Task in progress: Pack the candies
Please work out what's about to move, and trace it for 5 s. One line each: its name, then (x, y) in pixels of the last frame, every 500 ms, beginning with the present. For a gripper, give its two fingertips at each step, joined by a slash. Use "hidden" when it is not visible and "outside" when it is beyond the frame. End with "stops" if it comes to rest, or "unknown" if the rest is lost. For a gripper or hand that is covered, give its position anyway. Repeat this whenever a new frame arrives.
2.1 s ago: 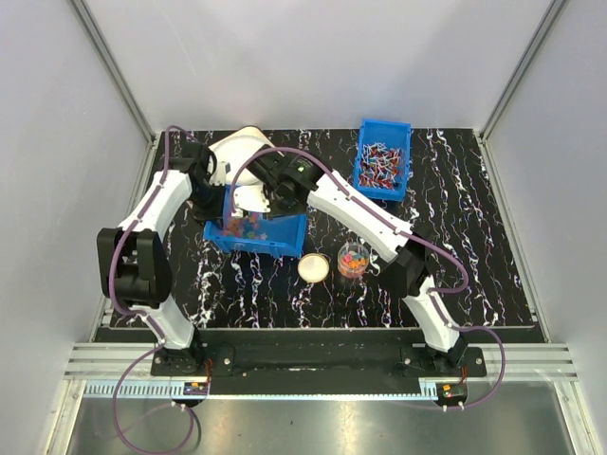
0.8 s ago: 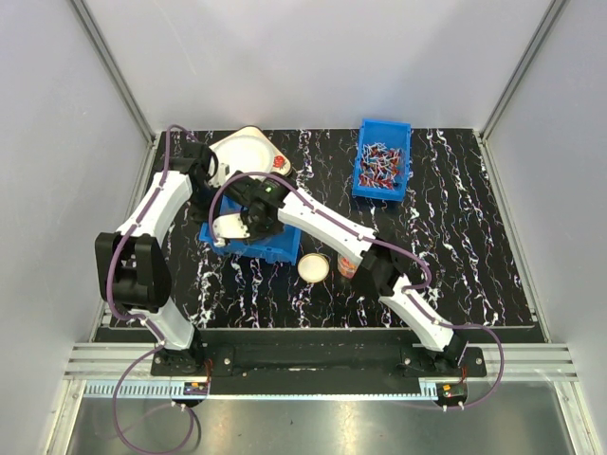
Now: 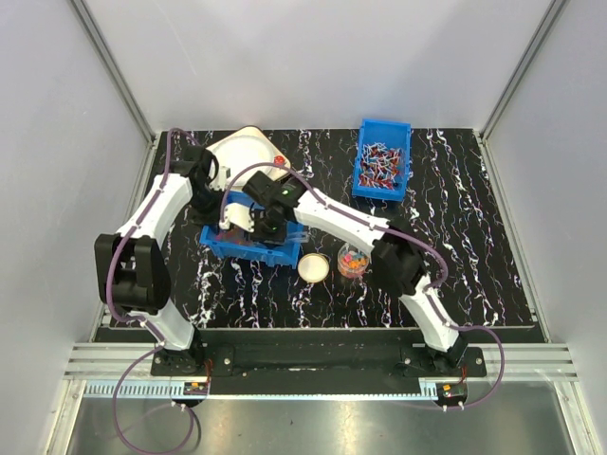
blue bin of star candies: (252, 230) (256, 225) (256, 225) (256, 223) (256, 220) stops
clear plastic scoop: (262, 234) (267, 228) (279, 222) (298, 224) (324, 222) (350, 228) (366, 241) (382, 254) (388, 260) stops
robot's left gripper: (217, 232)/(218, 232) (221, 228)/(222, 228) (221, 228)/(222, 228) (222, 228)/(222, 228) (221, 223)/(222, 223) (220, 218)/(221, 218) (226, 215)/(227, 215) (226, 221)/(227, 221) stops
robot's right gripper: (270, 247)/(270, 240) (274, 236)/(275, 229) (284, 228)/(286, 221) (301, 226)/(302, 219) (328, 228)/(330, 221) (357, 234)/(359, 227) (371, 247)/(374, 240) (387, 259)/(389, 252) (396, 265)/(398, 258) (402, 265)/(403, 258) (404, 261)/(405, 254)

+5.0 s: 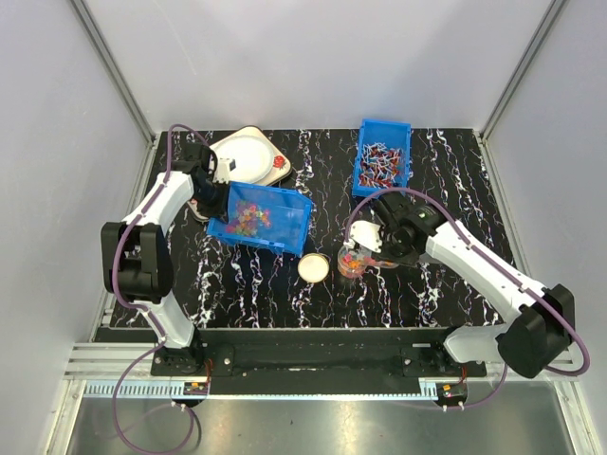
clear plastic scoop: (387, 258) (380, 256) (375, 253) (369, 245) (364, 236) (354, 237) (344, 236) (343, 235) (343, 236) (338, 235) (328, 232)
robot's right gripper: (404, 261)/(405, 254) (403, 258)/(404, 250) (400, 252)/(400, 245) (398, 247)/(398, 240) (376, 238)/(377, 230) (361, 238)/(362, 231) (353, 238)/(354, 231) (349, 236)/(350, 229) (353, 238)/(354, 231) (350, 236)/(351, 230) (338, 236)/(339, 229)

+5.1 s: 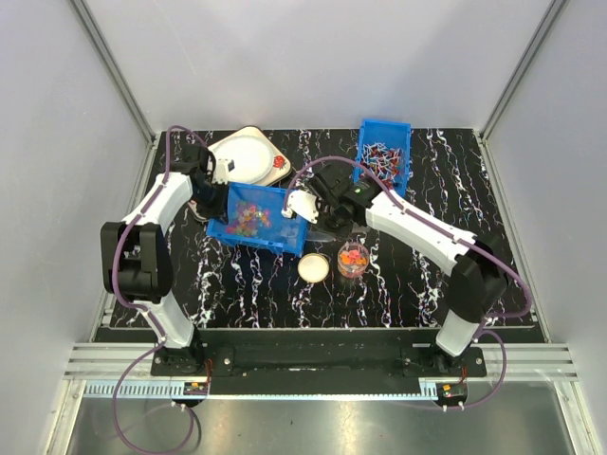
clear plastic scoop: (326, 231) (330, 229) (338, 225) (341, 229) (340, 229) (338, 230) (327, 224) (316, 219) (310, 223) stops
robot's left gripper: (227, 222)/(228, 222) (226, 222)/(227, 222) (225, 222)/(226, 222) (226, 230)/(227, 230) (224, 229)/(227, 229) (215, 221)/(225, 219) (231, 190)/(241, 191) (272, 206)/(273, 206) (283, 212)/(283, 213) (285, 214)/(285, 214) (285, 218)/(285, 218)
robot's right gripper: (335, 234)/(336, 227) (337, 234)/(338, 227) (347, 226)/(349, 219) (346, 232)/(348, 225) (346, 234)/(347, 226) (343, 234)/(345, 227) (328, 227)/(330, 220) (321, 222)/(323, 215) (314, 225)/(315, 217) (314, 224)/(315, 216) (313, 230)/(316, 214)

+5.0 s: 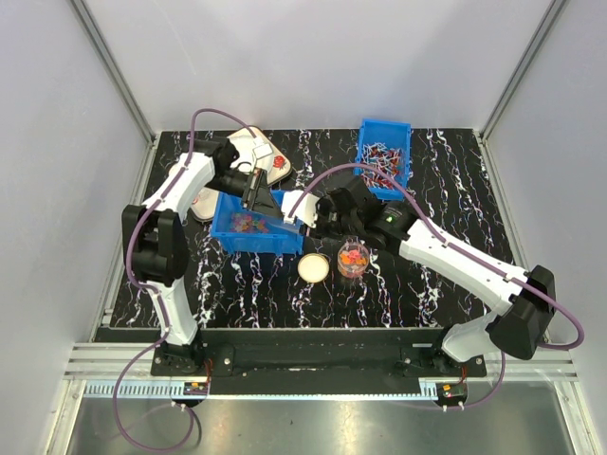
clear plastic scoop: (305, 226) (310, 226) (309, 221) (307, 220) (312, 220) (317, 221) (323, 221) (328, 224) stops
robot's left gripper: (284, 217)/(284, 217) (284, 217)/(284, 217) (284, 216)/(284, 216) (283, 216)/(283, 217) (245, 179)/(248, 184) (221, 153)/(237, 166) (207, 209)/(226, 216) (199, 217)/(222, 219) (203, 217)/(223, 217) (215, 225)/(227, 227) (213, 232)/(224, 233)
robot's right gripper: (313, 229)/(316, 215) (314, 229)/(317, 214) (313, 229)/(314, 219) (311, 226)/(312, 218) (318, 227)/(319, 219) (322, 227)/(323, 219) (326, 226)/(328, 219) (333, 230)/(335, 222) stops

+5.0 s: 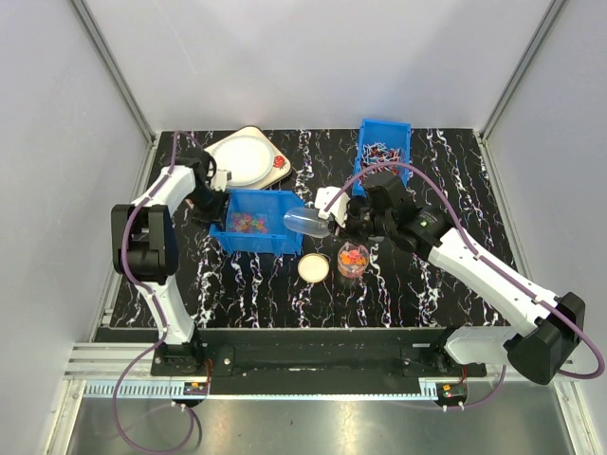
clear plastic scoop: (328, 226) (327, 223) (323, 215) (307, 219) (288, 221) (277, 218) (266, 219) (261, 223) (260, 227) (262, 230) (268, 226)
robot's left gripper: (213, 231)/(224, 232) (219, 237)/(220, 237) (227, 238)/(227, 238) (234, 236)/(234, 236) (224, 232)/(225, 232) (220, 233)/(220, 233) (219, 230)/(220, 230) (224, 230)/(225, 230) (224, 232)/(225, 232) (222, 234)/(223, 234) (228, 231)/(229, 232)
robot's right gripper: (332, 232)/(334, 224) (332, 232)/(334, 224) (330, 223)/(331, 215) (315, 222)/(315, 214) (312, 229)/(311, 221) (315, 217)/(314, 210) (309, 216)/(307, 208) (291, 215)/(289, 209) (286, 234)/(283, 227) (268, 240)/(268, 233) (273, 237)/(274, 230)

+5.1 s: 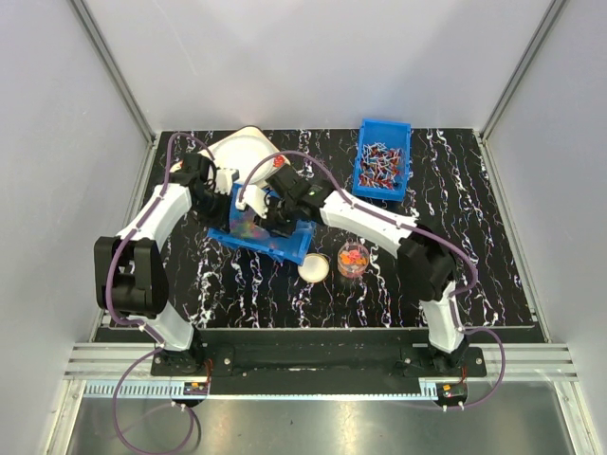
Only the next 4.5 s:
clear plastic scoop: (268, 226) (272, 224) (284, 221) (292, 217) (292, 217) (295, 213) (317, 197) (355, 203) (376, 237) (383, 253)
robot's right gripper: (273, 234)/(274, 228) (277, 233)/(278, 226) (293, 227)/(295, 220) (295, 225)/(297, 218) (295, 225)/(297, 219) (295, 223)/(297, 217) (320, 203)/(322, 196) (357, 211)/(360, 204) (379, 244)/(382, 237) (389, 261)/(391, 253)

